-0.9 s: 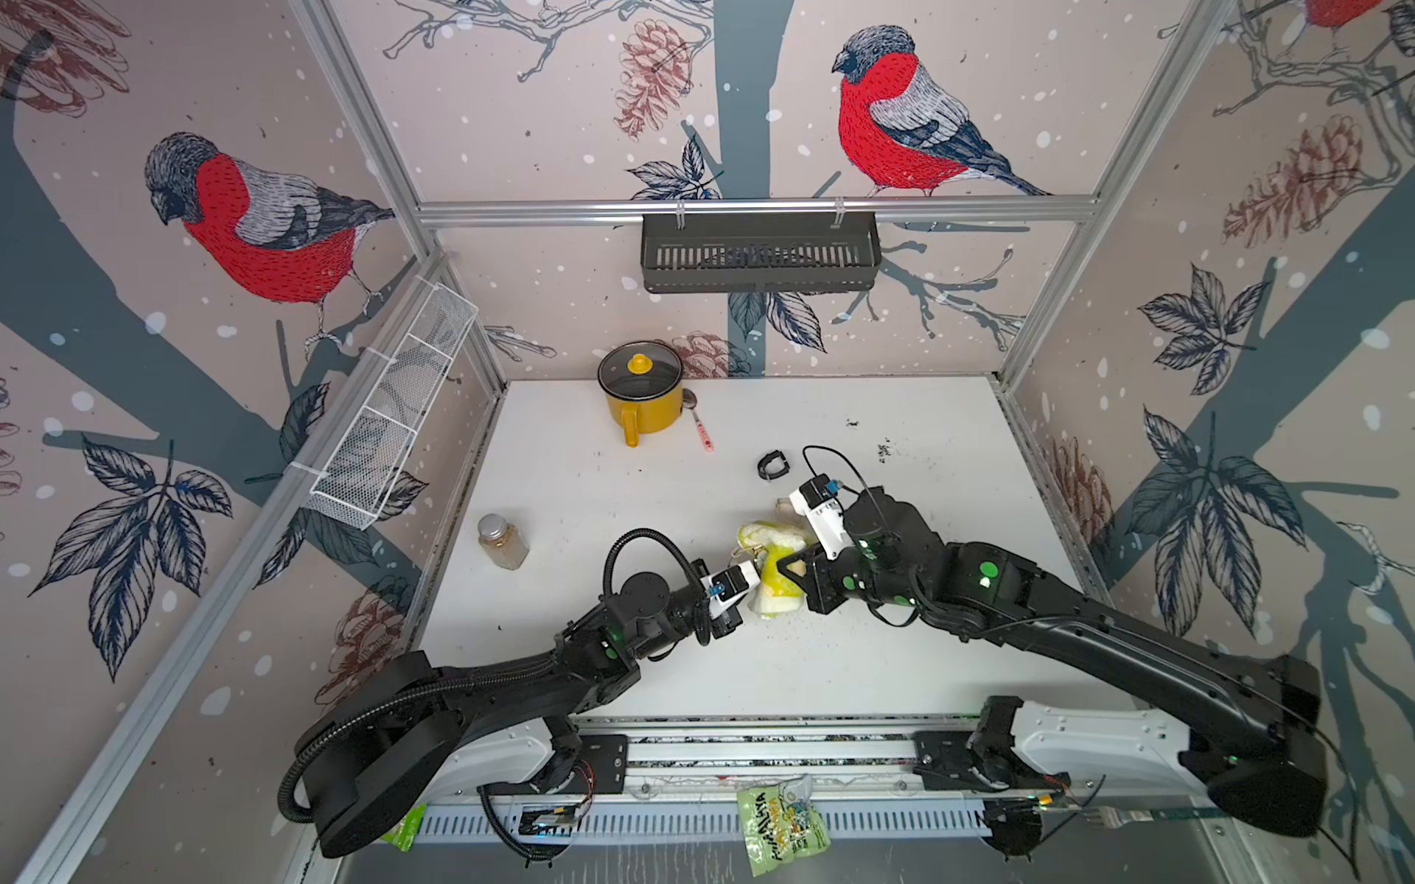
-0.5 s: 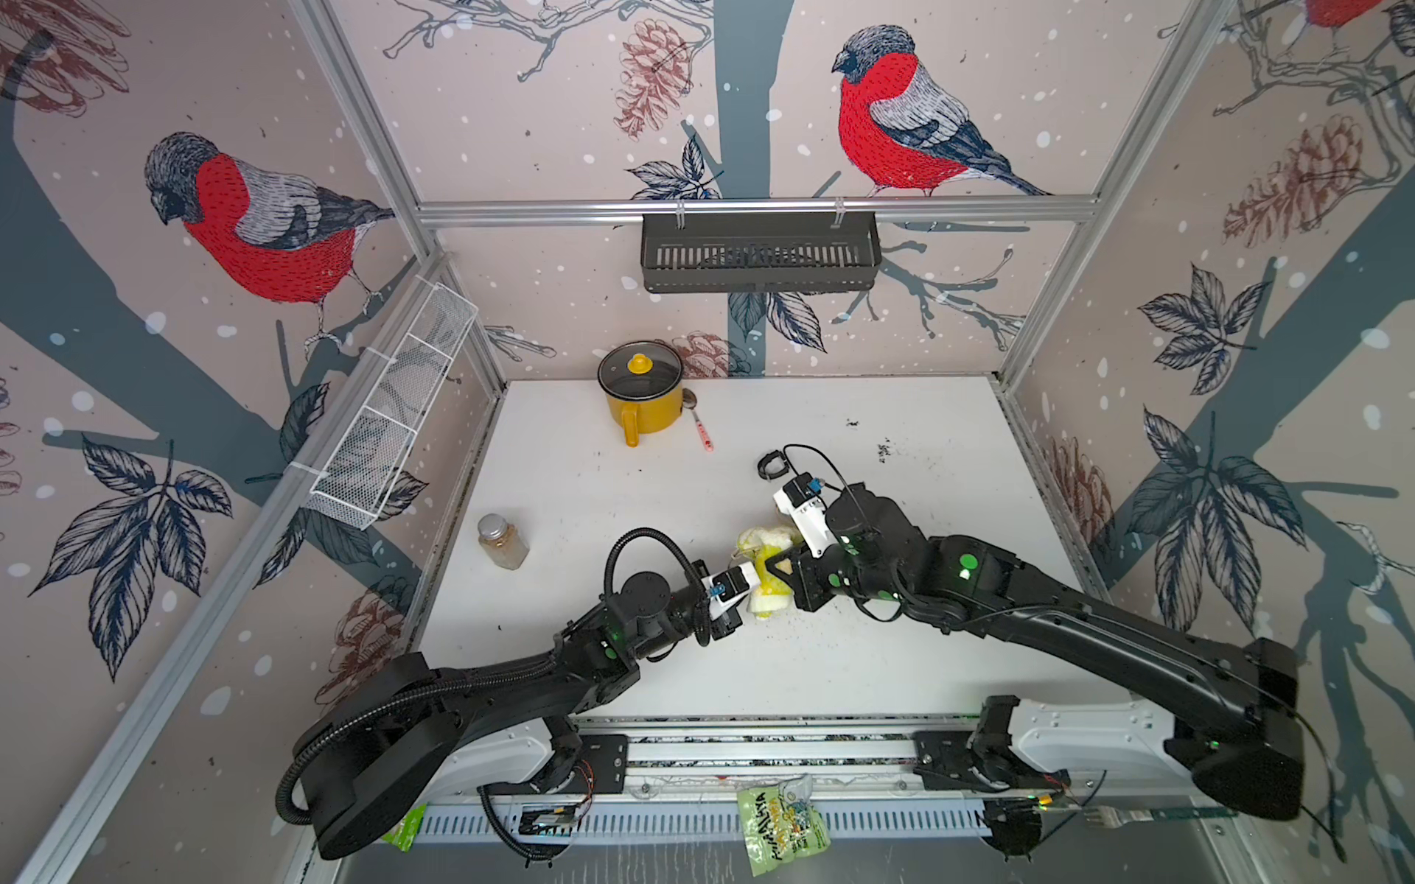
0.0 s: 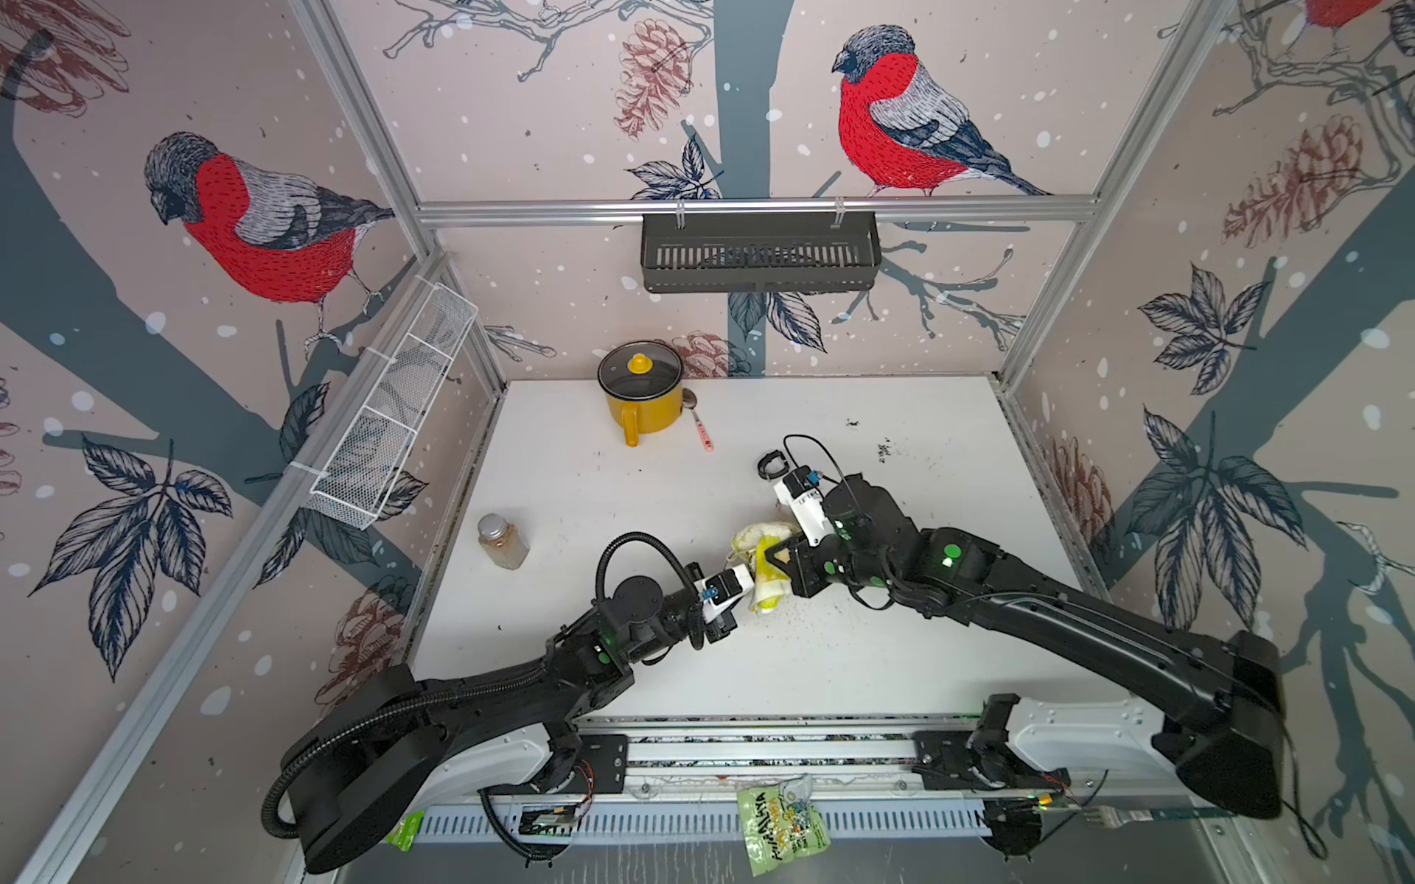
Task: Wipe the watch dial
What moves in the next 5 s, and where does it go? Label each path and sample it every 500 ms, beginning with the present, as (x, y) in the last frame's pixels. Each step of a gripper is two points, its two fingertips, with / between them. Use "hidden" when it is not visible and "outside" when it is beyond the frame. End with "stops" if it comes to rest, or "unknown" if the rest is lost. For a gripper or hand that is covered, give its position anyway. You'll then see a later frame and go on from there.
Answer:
yellow cloth: (767, 564) (785, 557) (779, 568) (772, 570) (822, 537) (872, 504) (898, 502) (884, 508) stops
pale wristwatch: hidden (761, 564) hidden hidden hidden hidden hidden hidden hidden hidden (716, 526)
left gripper: (747, 575)/(756, 586) (752, 566)/(761, 577) (754, 566)/(762, 577) (752, 568)/(761, 579) (740, 558)/(749, 568) (728, 548)/(738, 557) (727, 535)/(738, 541) (722, 529)/(733, 536) (719, 528)/(730, 533) (703, 515)/(752, 524) (664, 510)/(715, 517)
right gripper: (765, 557)/(772, 548) (792, 557)/(798, 548) (782, 569)/(788, 561) (765, 566)/(772, 557) (818, 541)/(826, 534) (871, 516)/(880, 511) (889, 519)/(900, 515) (867, 523)/(888, 517) (842, 526)/(887, 513) (834, 515)/(884, 504) (857, 507)/(905, 498)

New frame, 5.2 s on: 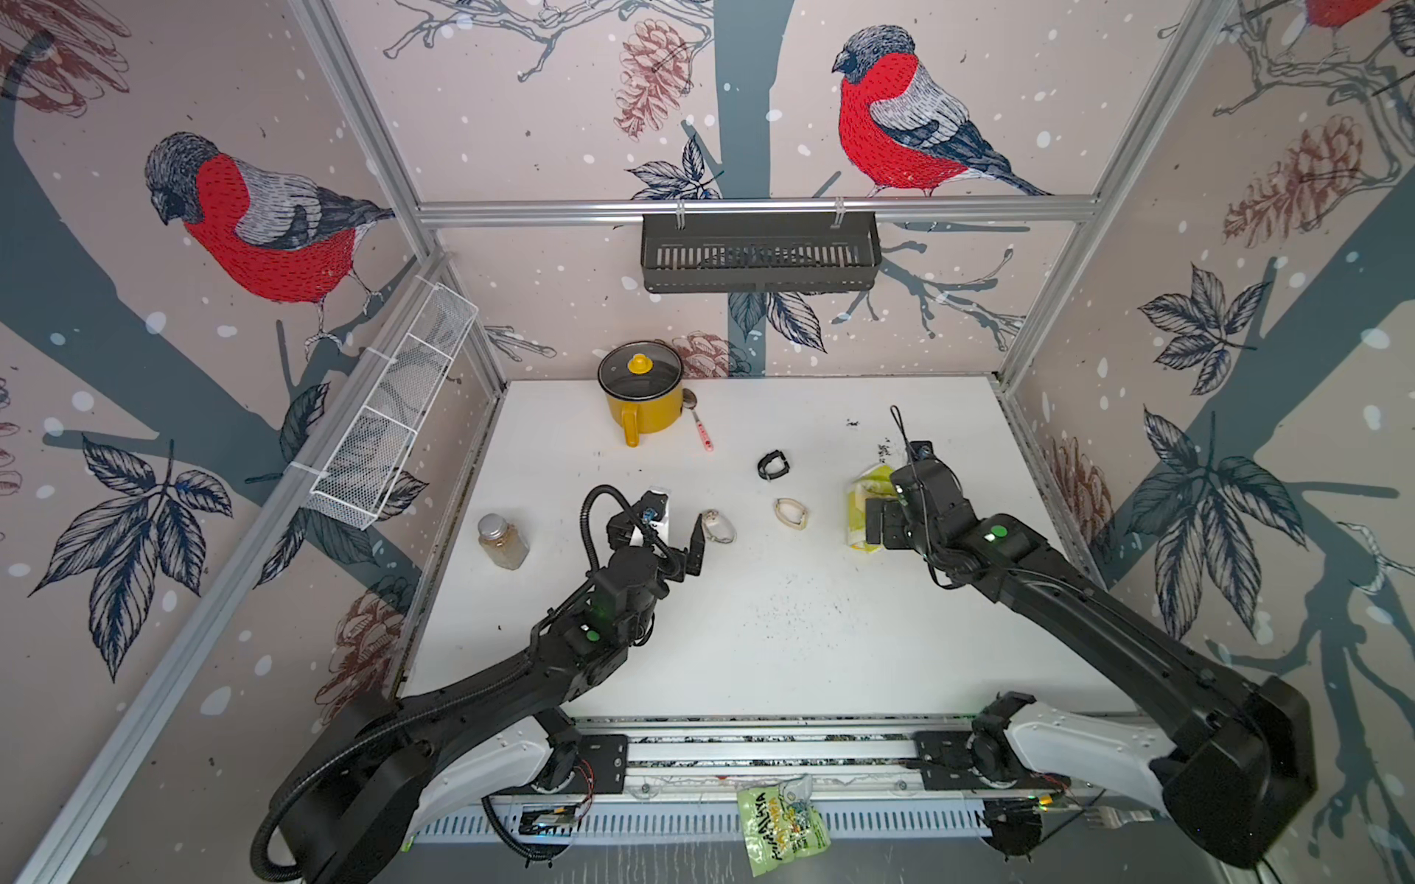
left gripper: (648, 508)/(701, 515) (566, 526)/(634, 524) (544, 522)/(606, 513) (539, 513)/(599, 499) (543, 504)/(602, 495) (546, 496)/(604, 491) stops
right gripper: (867, 504)/(913, 495) (900, 517)/(957, 511) (953, 515)/(1006, 511) (964, 506)/(1019, 495) (954, 497)/(1007, 488) (944, 487)/(995, 481) stops

